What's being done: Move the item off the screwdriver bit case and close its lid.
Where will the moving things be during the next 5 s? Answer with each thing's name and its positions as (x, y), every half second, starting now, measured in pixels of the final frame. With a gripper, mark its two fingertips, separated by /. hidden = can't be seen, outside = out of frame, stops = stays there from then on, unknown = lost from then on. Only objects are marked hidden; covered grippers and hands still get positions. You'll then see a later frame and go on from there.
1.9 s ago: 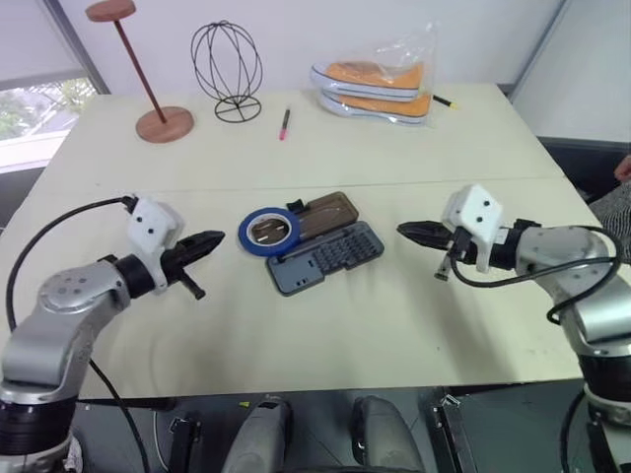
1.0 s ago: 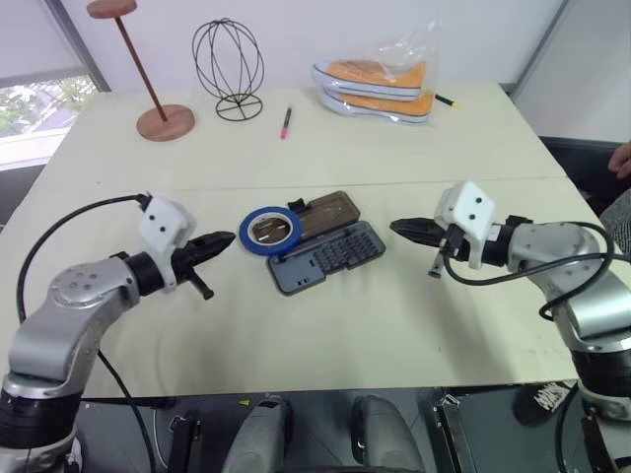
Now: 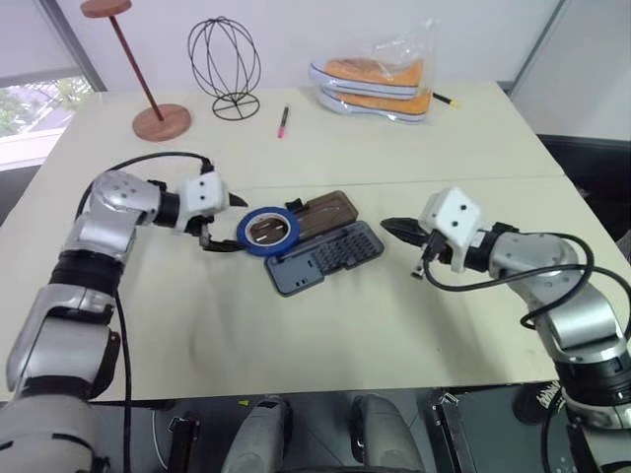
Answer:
blue tape roll: (270, 231) (270, 231) (269, 230) (261, 223) (190, 168) (82, 211) (94, 223) (89, 228) stops
left gripper: (248, 205)/(248, 246) (257, 219)/(253, 261) (262, 226)/(260, 265) (260, 245)/(261, 254) (211, 188)/(216, 194) (112, 222)/(119, 228) (112, 234)/(121, 242) (190, 208)/(214, 230) (232, 209)/(257, 239) (239, 212)/(265, 241) (237, 214)/(265, 242)
right gripper: (381, 222)/(381, 225) (379, 224)/(379, 227) (378, 222)/(378, 225) (378, 224)/(378, 227) (371, 227)/(371, 230) (356, 230)/(356, 234) (355, 230)/(355, 234) (361, 223)/(361, 227) (369, 203)/(364, 217) (357, 172)/(340, 204) (345, 174)/(330, 198)

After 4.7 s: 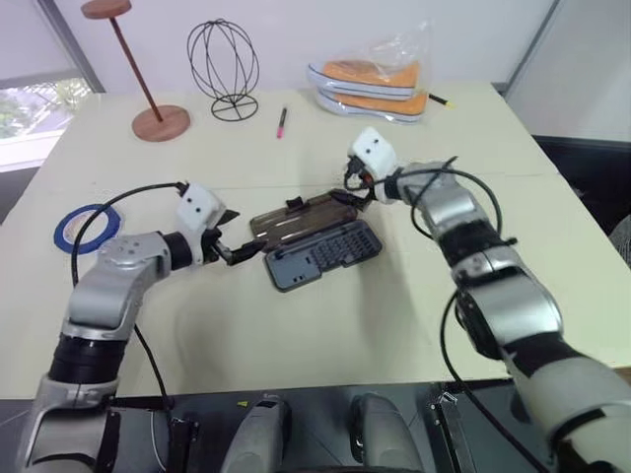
screwdriver bit case with tinted lid: (317, 241) (318, 243) (319, 244) (327, 250) (335, 263) (325, 278) (325, 281) stops
left gripper: (240, 214)/(267, 241) (235, 215)/(263, 242) (230, 216)/(260, 243) (236, 215)/(265, 242) (255, 211)/(283, 240) (259, 208)/(284, 237) (258, 205)/(285, 235) (266, 207)/(291, 237) (286, 208)/(306, 244) (317, 272)/(319, 277) (313, 303)/(314, 306)
right gripper: (347, 165)/(328, 193) (343, 182)/(332, 202) (339, 200)/(335, 210) (350, 214)/(349, 220) (366, 232)/(365, 237) (358, 244)/(356, 249) (359, 244)/(357, 250) (371, 221)/(364, 232) (388, 169)/(368, 190) (375, 164)/(349, 190) (381, 192)/(361, 218)

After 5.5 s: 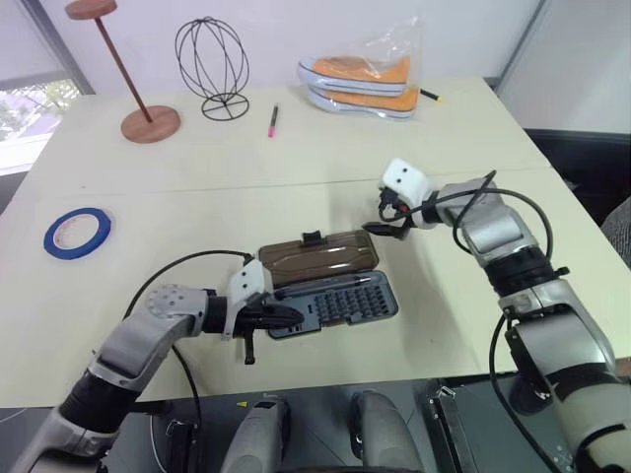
screwdriver bit case with tinted lid: (327, 283) (327, 283) (320, 275) (307, 266) (295, 261) (293, 261) (286, 264) (284, 266) (286, 275) (288, 279) (291, 284)
left gripper: (303, 315)/(303, 319) (301, 315)/(301, 319) (297, 314)/(297, 318) (294, 304)/(294, 308) (294, 288)/(294, 292) (265, 223)/(265, 227) (217, 171)/(217, 174) (251, 228)/(251, 231) (254, 221)/(254, 225) (252, 225)/(252, 229) (250, 241)/(250, 245)
right gripper: (381, 202)/(362, 227) (363, 217)/(348, 242) (354, 225)/(347, 238) (346, 223)/(344, 228) (336, 215)/(335, 219) (333, 214)/(332, 218) (326, 216)/(326, 219) (325, 216)/(325, 220) (325, 220)/(325, 228) (334, 209)/(333, 233) (384, 198)/(378, 236)

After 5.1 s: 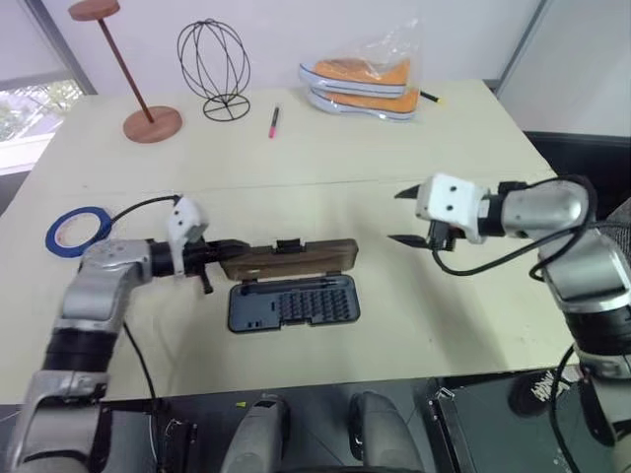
screwdriver bit case with tinted lid: (292, 285) (294, 296) (295, 300) (296, 302) (296, 302) (296, 302) (296, 302) (295, 303) (293, 305) (289, 308) (286, 312)
left gripper: (249, 244)/(249, 248) (233, 267)/(233, 271) (246, 241)/(246, 245) (268, 229)/(268, 232) (298, 244)/(297, 247) (309, 247)/(308, 250) (309, 256)/(308, 259) (307, 271)/(305, 274) (307, 277)/(305, 280) (300, 282)/(298, 285) (293, 286)/(291, 289)
right gripper: (393, 196)/(387, 236) (391, 198)/(381, 236) (364, 225)/(358, 262) (332, 267)/(330, 293) (310, 309)/(310, 317) (306, 327)/(307, 331) (299, 335)/(300, 339) (294, 336)/(295, 340) (293, 329)/(294, 333) stops

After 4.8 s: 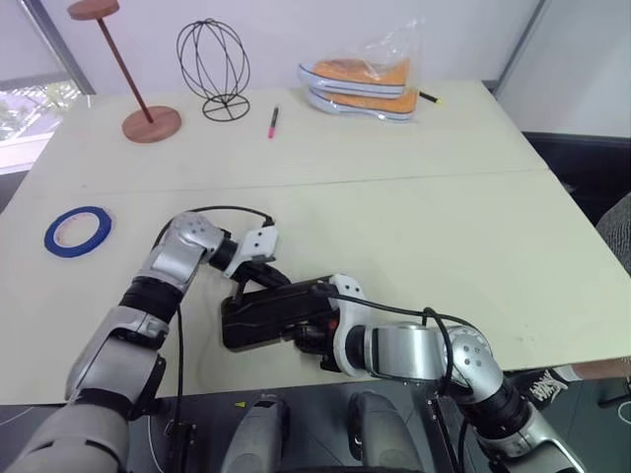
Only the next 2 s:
screwdriver bit case with tinted lid: (286, 311) (287, 313) (291, 307) (293, 299) (294, 300)
left gripper: (293, 286)/(291, 289) (293, 287)/(291, 290) (303, 280)/(301, 283) (319, 265)/(317, 268) (272, 222)/(272, 225)
right gripper: (290, 331)/(291, 335) (289, 333)/(290, 337) (292, 328)/(293, 332) (305, 316)/(306, 320) (363, 290)/(363, 293)

